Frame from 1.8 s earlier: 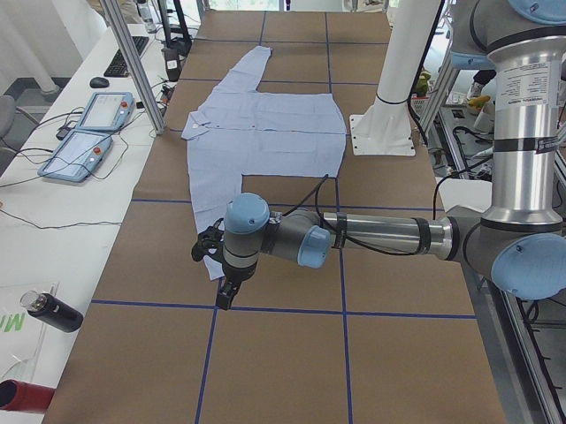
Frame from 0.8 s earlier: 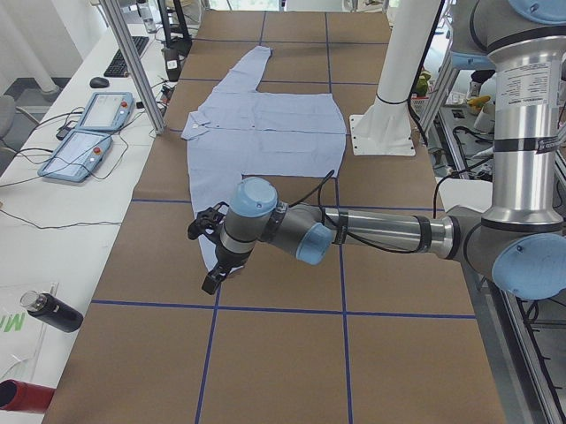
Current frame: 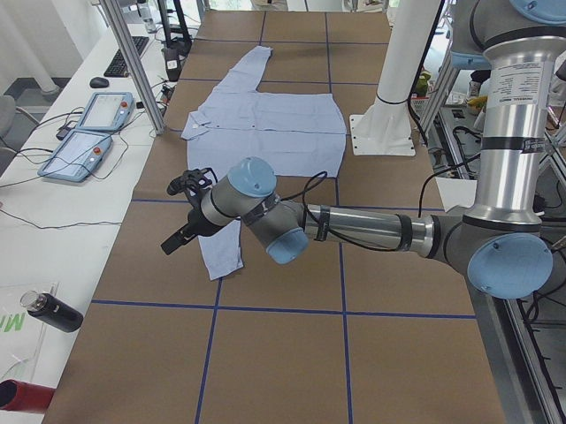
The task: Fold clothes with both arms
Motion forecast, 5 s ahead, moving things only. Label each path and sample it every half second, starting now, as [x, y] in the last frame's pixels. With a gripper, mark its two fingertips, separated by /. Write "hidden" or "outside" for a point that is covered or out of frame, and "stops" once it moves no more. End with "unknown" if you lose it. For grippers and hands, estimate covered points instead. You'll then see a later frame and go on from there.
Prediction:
robot's left gripper: [166, 251]/[193, 233] [167, 253]/[193, 235] [168, 253]/[194, 236] [168, 254]/[194, 236] [168, 254]/[194, 236] [168, 254]/[194, 237] [168, 255]/[195, 237] [169, 256]/[195, 238] [168, 261]/[194, 243] [168, 264]/[194, 246] [169, 269]/[195, 250]
robot's right gripper: [269, 5]/outside [265, 24]/[263, 16] [267, 41]/[266, 34] [269, 47]/[269, 42] [270, 51]/[270, 46] [270, 51]/[270, 47] [269, 52]/[269, 50] [267, 52]/[267, 51] [255, 46]/[255, 45] [231, 62]/[231, 62] [212, 89]/[212, 89]

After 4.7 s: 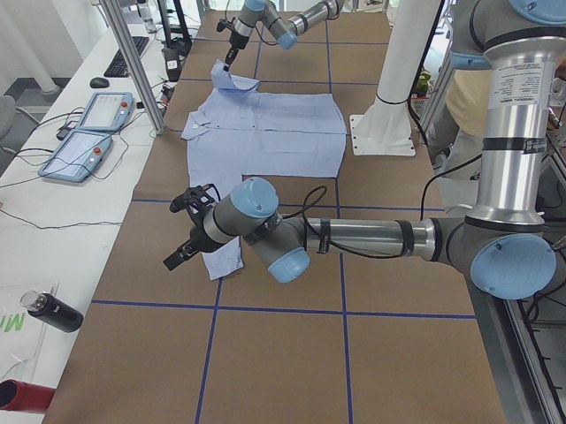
robot's left gripper: [168, 265]/[194, 246] [169, 272]/[195, 253] [170, 279]/[195, 260] [170, 281]/[195, 261] [174, 270]/[198, 251] [196, 255]/[211, 233] [213, 260]/[217, 234] [226, 275]/[228, 249] [233, 271]/[235, 248] [233, 268]/[234, 254] [236, 257]/[236, 256]
robot's right gripper: [226, 71]/[226, 71] [208, 96]/[208, 96] [212, 121]/[212, 121] [214, 136]/[218, 128] [213, 118]/[218, 105] [222, 72]/[224, 61] [238, 30]/[237, 21] [245, 16]/[242, 8] stops

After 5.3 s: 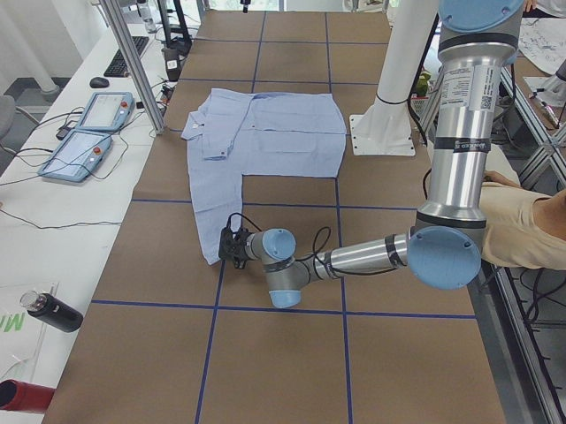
light blue long-sleeved shirt: [256, 149] [257, 145] [259, 140] [262, 136] stops
robot's left gripper: [229, 246]/[229, 245] [206, 197]/[206, 197] [202, 130]/[202, 130] [215, 98]/[215, 97] [232, 94]/[232, 94] [236, 94]/[239, 81] [240, 103]/[245, 89] [260, 120]/[268, 103] [280, 148]/[286, 130] [310, 168]/[311, 150] [325, 176]/[325, 160]
robot's right gripper: [245, 14]/[242, 7] [245, 14]/[243, 6] [245, 14]/[243, 7] [245, 14]/[243, 7] [245, 15]/[243, 7] [245, 15]/[243, 7] [252, 26]/[252, 19] [281, 53]/[282, 46] [307, 72]/[308, 63] [314, 75]/[315, 66] [315, 76]/[316, 67]

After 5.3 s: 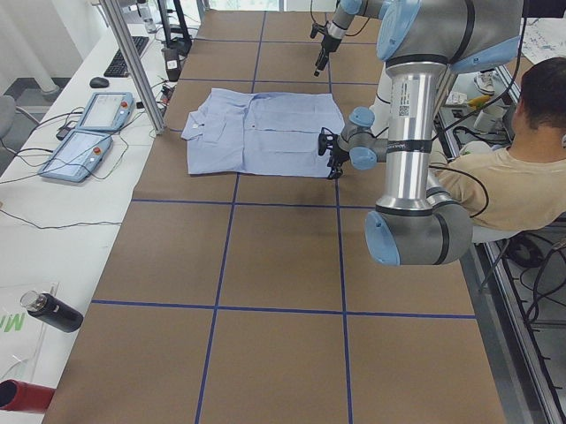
robot's left gripper: [329, 179]/[328, 166] [330, 180]/[330, 170] [332, 177]/[332, 169] [332, 178]/[332, 170] [332, 174]/[332, 173] [332, 171]/[332, 171] [331, 168]/[331, 168] [328, 166]/[328, 165] stops
robot's right gripper: [315, 76]/[317, 67] [316, 76]/[317, 68] [316, 77]/[317, 68] [316, 77]/[317, 68] [317, 77]/[318, 69] [320, 81]/[320, 73] [322, 81]/[322, 73] [325, 87]/[325, 82] [326, 95]/[326, 91] [329, 97]/[329, 93] [330, 97]/[330, 94]

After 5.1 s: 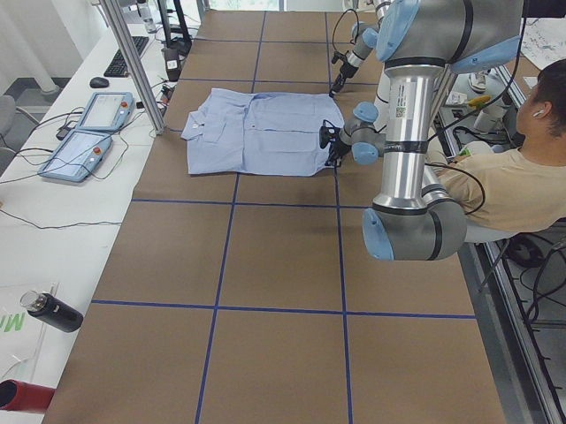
robot's left gripper: [327, 165]/[327, 165] [327, 164]/[327, 164] [330, 147]/[330, 147] [346, 107]/[346, 107] [328, 109]/[328, 109] [278, 130]/[278, 130] [252, 130]/[252, 130] [229, 148]/[229, 148] [218, 159]/[218, 159] [207, 163]/[208, 162] [210, 165]/[218, 152]
robot's right gripper: [330, 97]/[330, 94] [330, 96]/[330, 95] [325, 83]/[325, 83] [328, 49]/[328, 49] [320, 44]/[320, 44] [283, 54]/[283, 54] [257, 54]/[257, 54] [241, 74]/[241, 74] [235, 82]/[235, 82] [231, 80]/[231, 80] [228, 82]/[232, 77]

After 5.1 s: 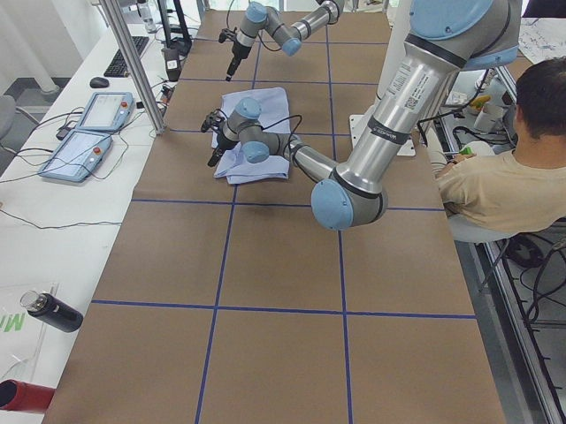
robot's left gripper: [210, 165]/[219, 151] [220, 157]/[230, 142] [235, 153]/[244, 141] [238, 152]/[241, 148] [229, 151]/[229, 151] [216, 148]/[217, 147] [210, 150]/[218, 140] [218, 151]/[228, 140] [225, 153]/[234, 144] [230, 149]/[231, 148] [226, 146]/[226, 146]

